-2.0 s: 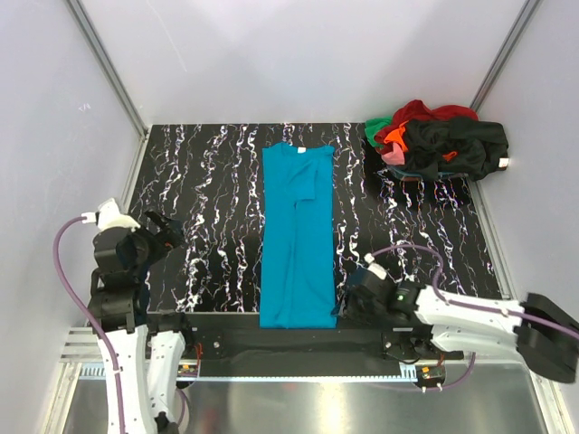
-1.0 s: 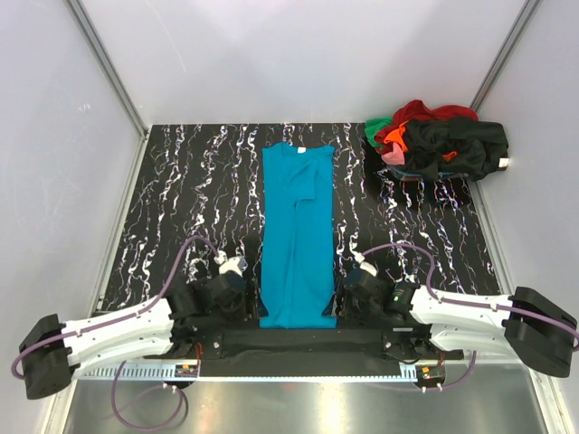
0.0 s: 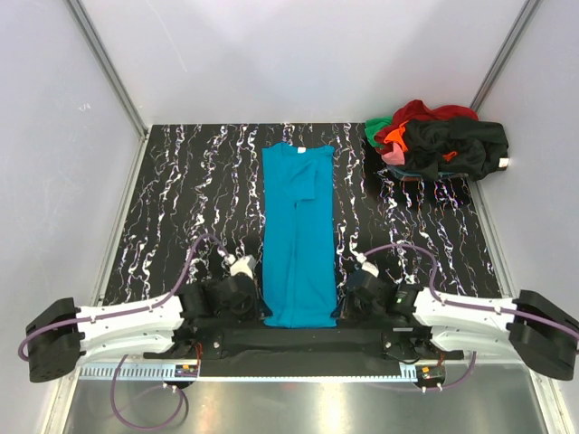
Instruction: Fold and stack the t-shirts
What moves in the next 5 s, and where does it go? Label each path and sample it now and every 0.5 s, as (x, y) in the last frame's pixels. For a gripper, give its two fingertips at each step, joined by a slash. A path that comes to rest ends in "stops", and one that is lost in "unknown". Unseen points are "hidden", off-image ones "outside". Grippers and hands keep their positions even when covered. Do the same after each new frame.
teal t-shirt: (298, 236) (299, 214) (299, 201) (299, 201) (299, 201) (298, 199) (298, 190) (298, 182) stops
robot's left gripper: (272, 313)/(272, 313) (271, 263)/(271, 263) (270, 219)/(270, 219) (265, 217)/(278, 213) (213, 201)/(242, 197) (175, 230)/(207, 226) (176, 231)/(208, 226) (178, 231)/(210, 227) (212, 233)/(241, 228) (256, 240)/(278, 232) (274, 231)/(282, 227)
robot's right gripper: (333, 315)/(333, 315) (331, 268)/(331, 268) (332, 218)/(332, 218) (322, 203)/(342, 209) (306, 213)/(327, 215) (288, 227)/(308, 227) (287, 207)/(306, 206) (308, 149)/(330, 152) (324, 211)/(344, 214) (328, 220)/(341, 225) (330, 228)/(334, 229)

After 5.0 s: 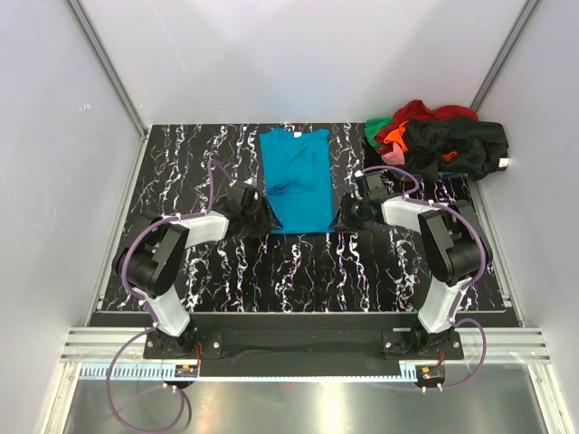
teal t-shirt: (298, 182) (299, 205) (305, 232) (306, 230) (305, 222) (307, 216) (310, 210) (310, 207) (309, 205) (236, 167) (221, 159)
robot's left gripper: (273, 231)/(283, 227) (278, 239)/(278, 239) (280, 276)/(280, 276) (277, 253)/(277, 253) (268, 211)/(268, 211) (270, 194)/(270, 194) (241, 197)/(265, 186) (264, 197)/(283, 190) (283, 189)/(283, 189) (202, 153)/(212, 150) (166, 123)/(193, 113)
robot's right gripper: (330, 228)/(334, 230) (334, 234)/(334, 234) (354, 262)/(354, 262) (357, 242)/(357, 242) (346, 200)/(346, 200) (341, 187)/(341, 187) (341, 170)/(362, 181) (360, 204)/(385, 214) (362, 227)/(386, 237) (358, 230)/(382, 238) (354, 232)/(378, 240)

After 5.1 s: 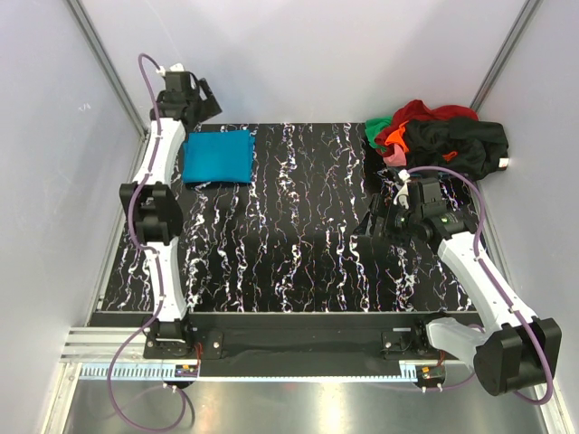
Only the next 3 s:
teal t-shirt: (218, 157) (212, 157) (186, 154) (166, 154) stops
robot's left gripper: (194, 122)/(216, 110) (218, 160)/(234, 145) (179, 157)/(193, 141) (174, 152)/(190, 134) (175, 144)/(197, 125) (174, 226)/(203, 216) (192, 229)/(218, 222)
robot's right gripper: (354, 232)/(378, 239) (354, 231)/(378, 238) (354, 231)/(378, 239) (354, 231)/(378, 239) (354, 231)/(378, 239) (354, 228)/(377, 234) (361, 223)/(385, 228)

